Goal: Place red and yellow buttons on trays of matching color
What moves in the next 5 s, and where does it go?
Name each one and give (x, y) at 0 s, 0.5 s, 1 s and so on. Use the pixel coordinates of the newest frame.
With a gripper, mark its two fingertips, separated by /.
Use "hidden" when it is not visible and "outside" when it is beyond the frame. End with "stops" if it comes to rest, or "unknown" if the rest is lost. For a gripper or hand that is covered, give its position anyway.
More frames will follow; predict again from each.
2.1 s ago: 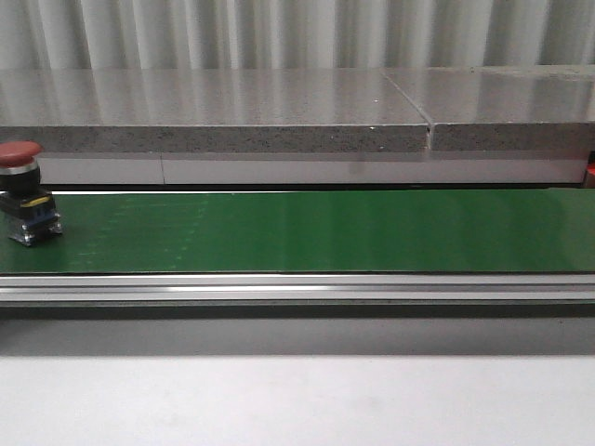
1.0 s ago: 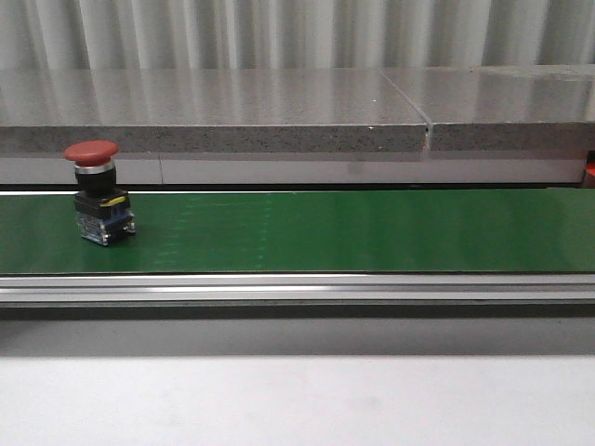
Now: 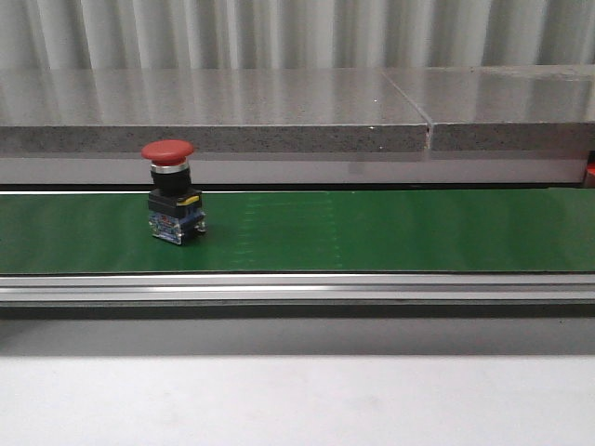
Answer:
red mushroom push button: (174, 191) (210, 191) (246, 191) (280, 191) (316, 191) (354, 190) (390, 190) (427, 190) (466, 190) (503, 190) (541, 189)

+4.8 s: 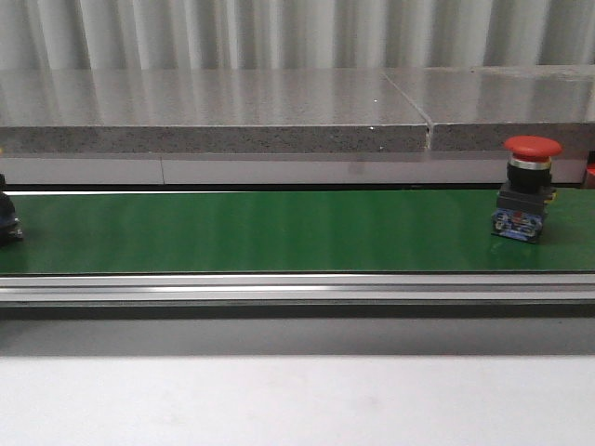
red mushroom push button: (526, 190) (563, 189) (589, 195) hidden hidden hidden hidden hidden hidden hidden hidden
yellow mushroom push button: (3, 204) (24, 197) (59, 196) (94, 195) (130, 195) (167, 194) (205, 194) (245, 194) (280, 194) (316, 193) (354, 193)
robot's right gripper: outside outside outside outside outside outside outside outside outside outside (593, 89)/outside

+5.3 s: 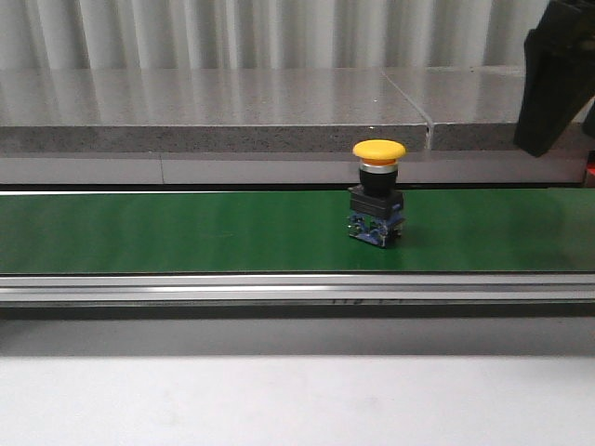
yellow mushroom push button: (377, 193) (415, 193) (453, 192) hidden hidden hidden hidden hidden hidden hidden hidden
robot's right gripper: (537, 136)/(593, 134) (473, 147)/(526, 140) (440, 161)/(492, 158) (452, 178)/(480, 176) (581, 83)/outside outside stops

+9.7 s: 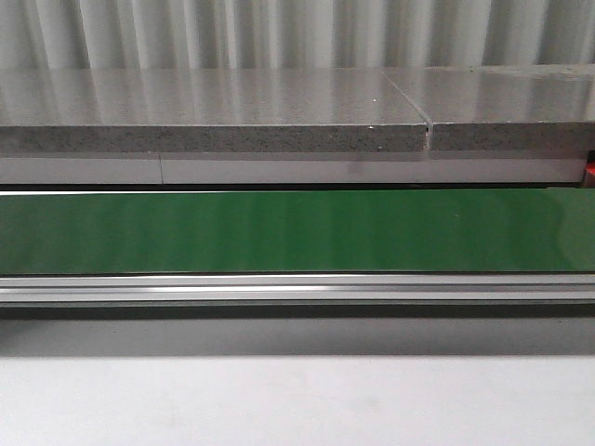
red mushroom push button: hidden hidden hidden hidden hidden hidden hidden hidden hidden (35, 193) (71, 193)

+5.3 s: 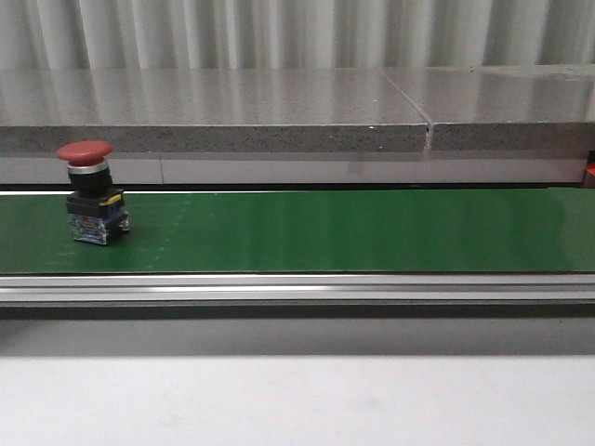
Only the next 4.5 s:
red mushroom push button: (93, 192) (132, 192) (170, 191) (201, 191) (236, 191) (269, 191) (305, 190) (342, 190) (378, 190) (414, 190)
yellow mushroom push button: hidden hidden hidden hidden hidden hidden hidden (4, 197) (24, 190) (53, 190)

